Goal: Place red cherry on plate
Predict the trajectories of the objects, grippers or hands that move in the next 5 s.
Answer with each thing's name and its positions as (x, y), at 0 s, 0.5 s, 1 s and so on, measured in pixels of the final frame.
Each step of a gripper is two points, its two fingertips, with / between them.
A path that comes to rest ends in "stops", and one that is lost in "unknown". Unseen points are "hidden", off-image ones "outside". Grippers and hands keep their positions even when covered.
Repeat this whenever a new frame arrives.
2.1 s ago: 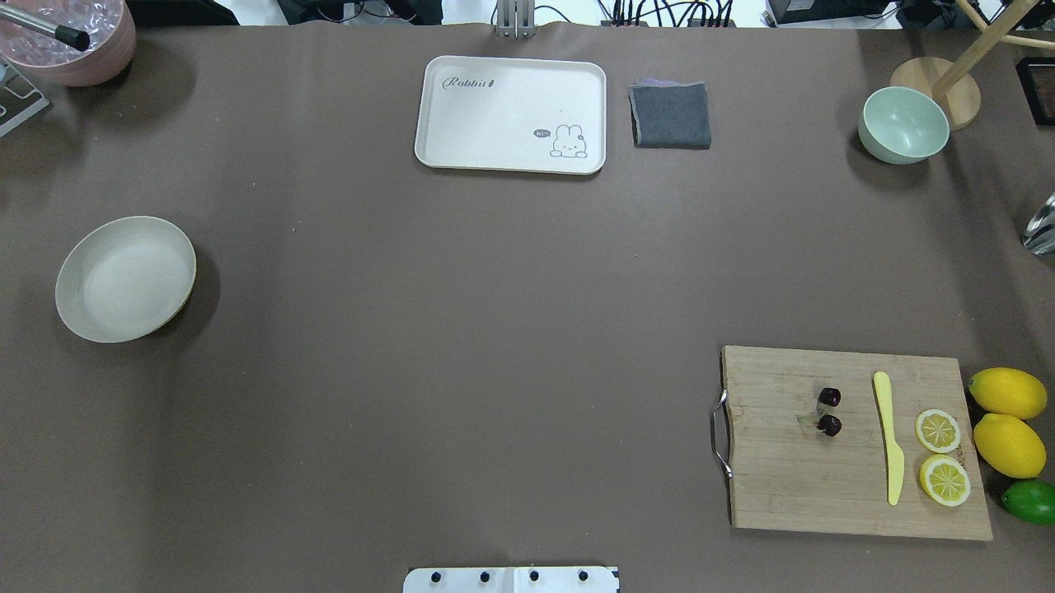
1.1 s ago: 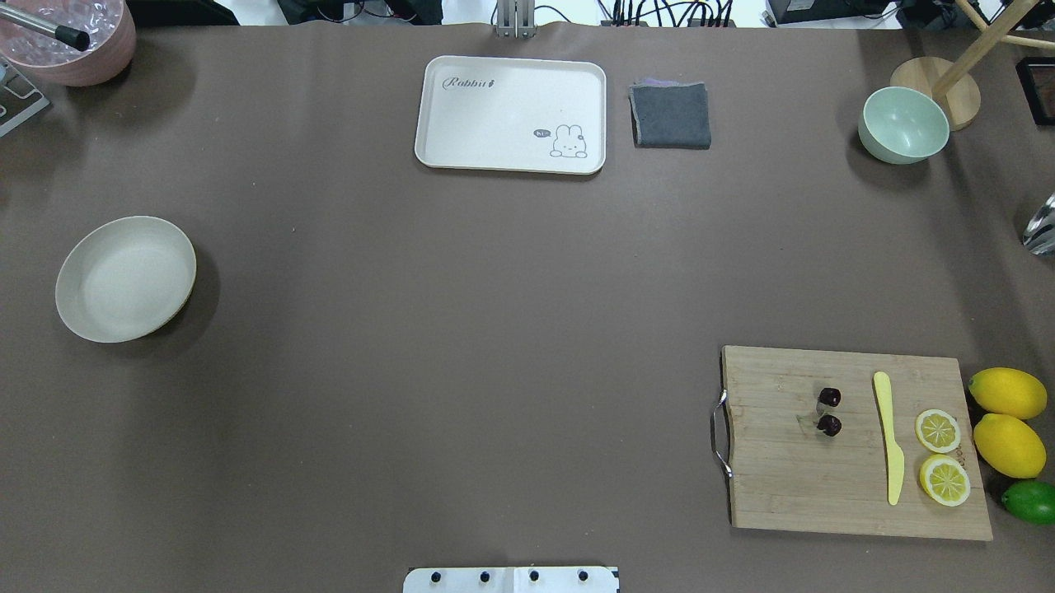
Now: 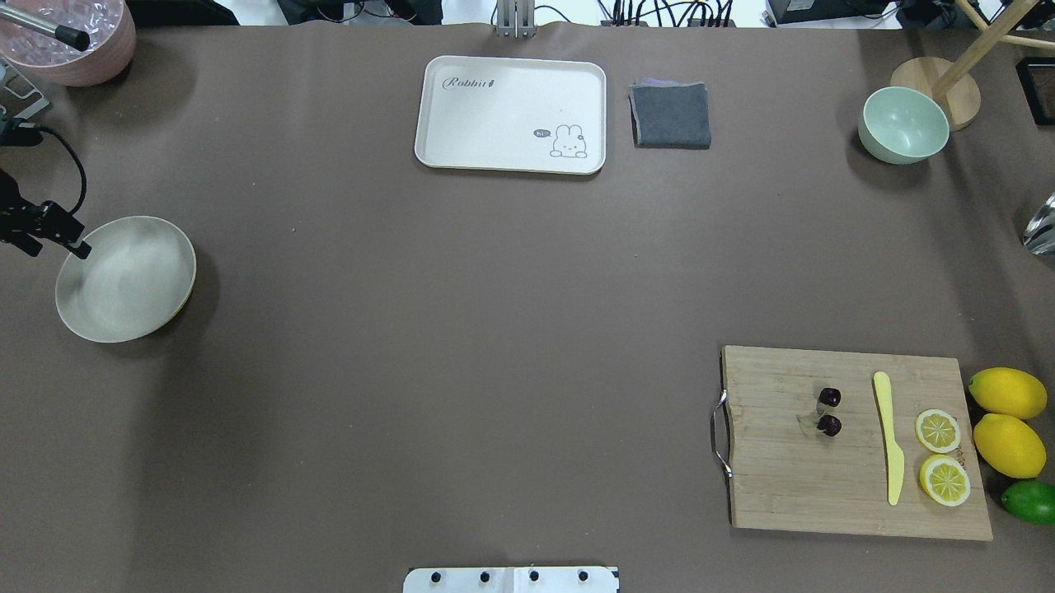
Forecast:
round white plate: (125, 278) (125, 278) (131, 273) (138, 268) (165, 246) (233, 191) (368, 219) (471, 261) (504, 276) (525, 287) (534, 292)
robot's left gripper: (36, 249)/(85, 252) (51, 255)/(86, 257) (59, 264)/(86, 266) (77, 265)/(79, 265) (90, 251)/(93, 250) (158, 198)/(161, 198) (294, 233)/(297, 233) (404, 281)/(407, 280) (466, 312)/(468, 311) (456, 311)/(475, 302) (292, 235)/(347, 218)

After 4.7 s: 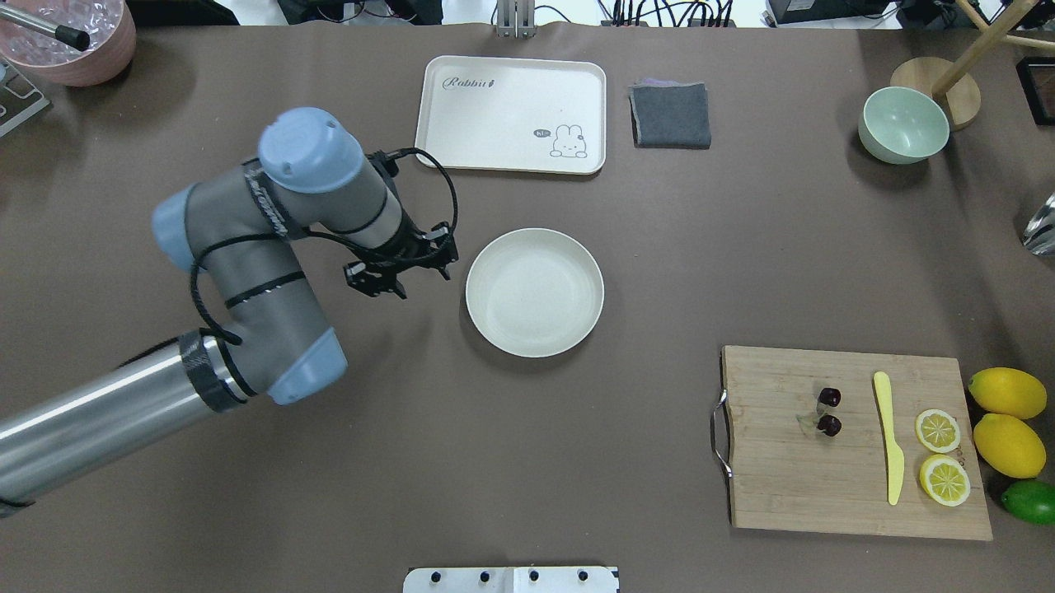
pair of dark red cherries: (828, 412) (828, 412) (828, 412) (828, 412) (828, 412) (828, 412) (828, 412) (828, 412) (828, 412) (824, 410) (784, 375)
robot's left gripper: (408, 291)/(442, 276) (194, 200)/(253, 189) (7, 174)/(68, 181) outside outside outside outside stops
robot's right gripper: outside outside outside outside (1042, 221)/outside (935, 282)/(1006, 289) (866, 345)/(932, 354) (817, 373)/(881, 384) (805, 384)/(863, 394) (808, 391)/(837, 397) (781, 374)/(795, 377)

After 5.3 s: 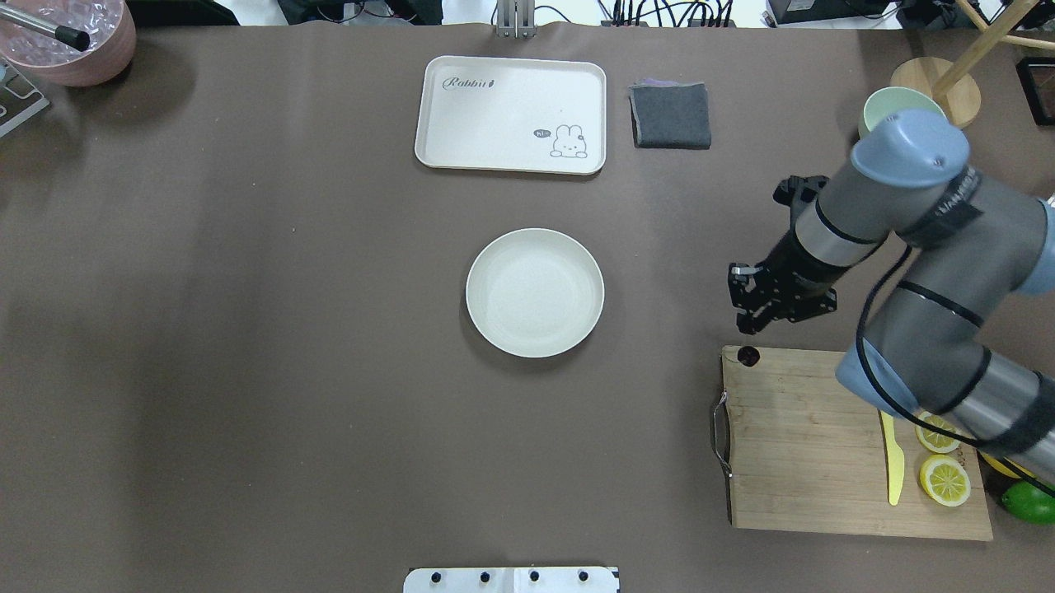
pair of dark red cherries: (747, 341) (643, 249) (546, 277) (532, 298) (531, 308) stops
robot's right gripper: (740, 325)/(754, 329) (640, 221)/(654, 227) (548, 258)/(561, 264) (529, 279)/(550, 288) (564, 246)/(618, 271) (723, 215)/(785, 231) (898, 232)/(963, 234) (1027, 259)/outside outside outside outside

